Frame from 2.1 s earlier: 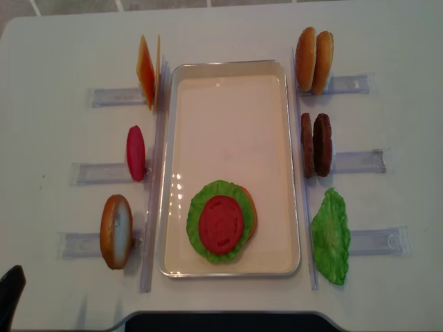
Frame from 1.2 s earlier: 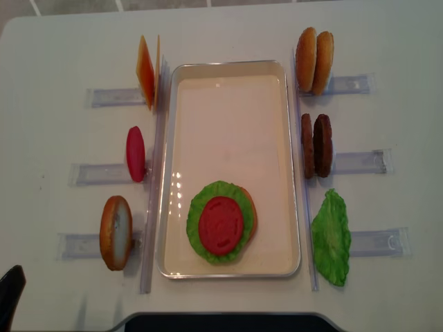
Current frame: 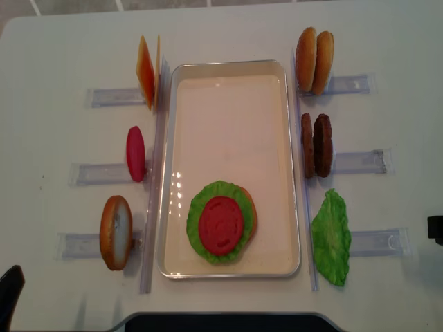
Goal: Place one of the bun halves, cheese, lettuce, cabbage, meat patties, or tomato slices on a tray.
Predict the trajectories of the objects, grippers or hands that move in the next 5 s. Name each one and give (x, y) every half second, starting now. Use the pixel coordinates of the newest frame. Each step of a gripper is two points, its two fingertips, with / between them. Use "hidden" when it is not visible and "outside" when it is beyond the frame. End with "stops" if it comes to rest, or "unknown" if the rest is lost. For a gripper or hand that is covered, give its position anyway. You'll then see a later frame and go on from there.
left gripper: (15, 266)/(20, 267) (12, 265)/(17, 266) (11, 265)/(16, 266) (8, 265)/(13, 266) (5, 265)/(10, 266) (1, 264)/(5, 266) (0, 264)/(2, 266) outside outside outside outside
right gripper: outside outside (428, 102)/(442, 106) (427, 89)/(442, 92) (396, 73)/(425, 76) (338, 71)/(374, 73) (309, 98)/(343, 98) (299, 122)/(332, 117) (294, 135)/(326, 129) (289, 135)/(321, 130) (287, 144)/(318, 139)

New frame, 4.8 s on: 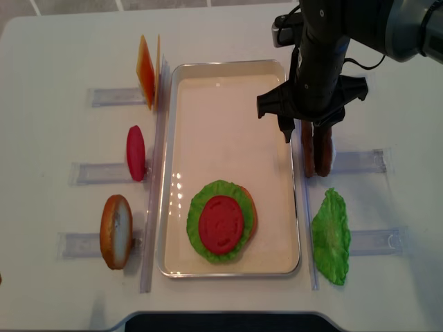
brown meat patty: (307, 145) (307, 145) (307, 145) (308, 145) (309, 144) (309, 141) (310, 138) (306, 127) (291, 137) (250, 158) (222, 170)
right gripper: (287, 142)/(318, 137) (287, 148)/(317, 142) (293, 142)/(323, 138) (300, 142)/(317, 139) (305, 139)/(315, 137) (307, 133)/(316, 132) (308, 128)/(317, 126) (306, 116)/(314, 115) (292, 125)/(301, 126) (254, 148)/(262, 150) (226, 161)/(234, 163)

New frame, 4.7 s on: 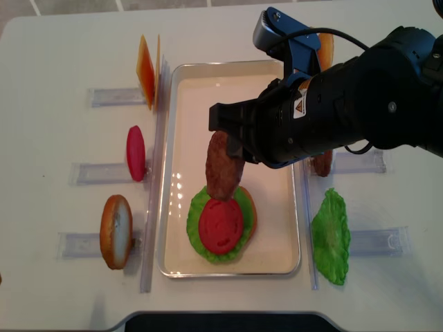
brown meat patty: (224, 164) (219, 176) (215, 187) (210, 199) (212, 203) (213, 206) (214, 208) (213, 209) (214, 211) (220, 213) (223, 215)
right gripper: (229, 155)/(237, 157) (224, 166)/(232, 168) (219, 178)/(227, 180) (213, 189)/(222, 191) (215, 193)/(223, 195) (216, 197)/(224, 198) (216, 198)/(223, 199) (214, 198)/(222, 200) (214, 199)/(225, 200) (226, 204)/(249, 204) (236, 194)/(267, 193)

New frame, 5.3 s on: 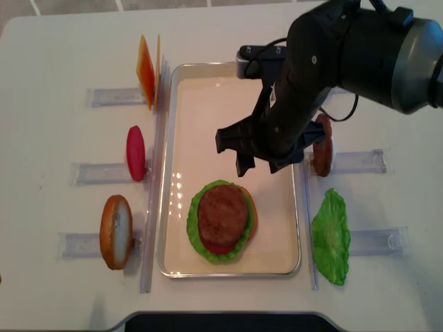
right gripper: (240, 176)/(273, 172) (251, 112)/(287, 102) (272, 90)/(306, 83) (353, 46)/(387, 44) (417, 30)/(436, 32) (432, 43)/(442, 46) outside outside outside outside outside

